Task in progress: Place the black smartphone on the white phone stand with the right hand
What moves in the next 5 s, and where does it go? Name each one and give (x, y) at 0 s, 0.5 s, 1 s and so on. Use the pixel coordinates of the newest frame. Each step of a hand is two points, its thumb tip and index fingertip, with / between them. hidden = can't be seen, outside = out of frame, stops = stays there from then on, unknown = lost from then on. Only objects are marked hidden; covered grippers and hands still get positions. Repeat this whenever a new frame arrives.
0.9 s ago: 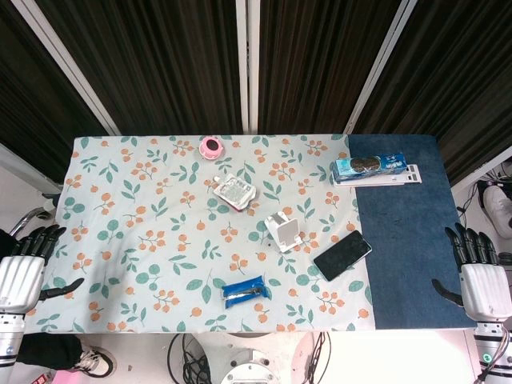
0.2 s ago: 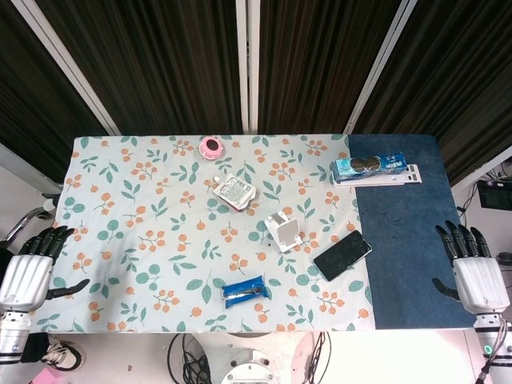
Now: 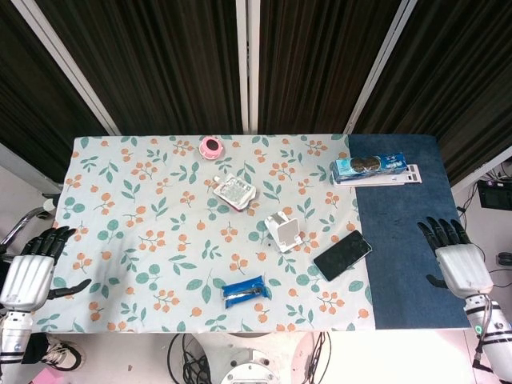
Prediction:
black smartphone: (342, 255) (342, 255) (342, 255) (342, 255) (342, 255) (342, 255) (341, 255) (339, 247) (335, 217) (324, 213) (305, 216)
left robot hand: (90, 280)/(76, 230) (94, 283)/(81, 232) (91, 283)/(78, 232) (89, 282)/(76, 231) (88, 282)/(74, 232) (86, 282)/(71, 232) (86, 283)/(70, 232) (85, 283)/(69, 232) (87, 281)/(70, 231) (86, 280)/(68, 230) (82, 279)/(64, 229)
right robot hand: (426, 276)/(418, 223) (380, 266)/(355, 223) (366, 264)/(338, 222) (360, 264)/(335, 227) (358, 264)/(339, 234) (357, 263)/(339, 235) (356, 261)/(338, 234) (355, 254)/(338, 226) (353, 222)/(336, 195) (336, 211)/(310, 199) (318, 210)/(285, 202)

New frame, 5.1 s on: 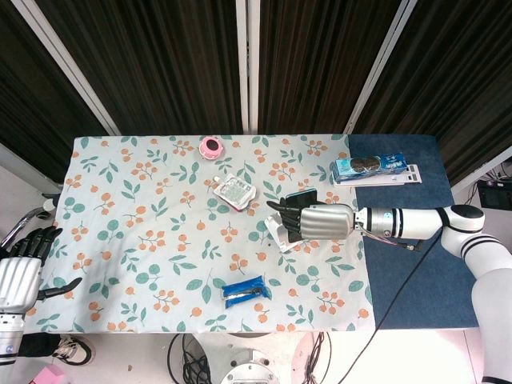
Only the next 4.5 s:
black smartphone: (301, 216) (292, 216) (290, 218) (290, 222) (289, 224) stops
left robot hand: (82, 278)/(62, 229) (77, 277)/(57, 227) (75, 277)/(54, 227) (73, 277)/(52, 228) (71, 278)/(51, 229) stops
right robot hand: (314, 210)/(281, 202) (306, 210)/(269, 203) (303, 212)/(265, 206) (304, 216)/(264, 211) (304, 217)/(259, 213) (305, 218)/(256, 213) (304, 217)/(257, 212) (306, 215)/(260, 210) (316, 208)/(281, 193) (357, 216)/(344, 176)

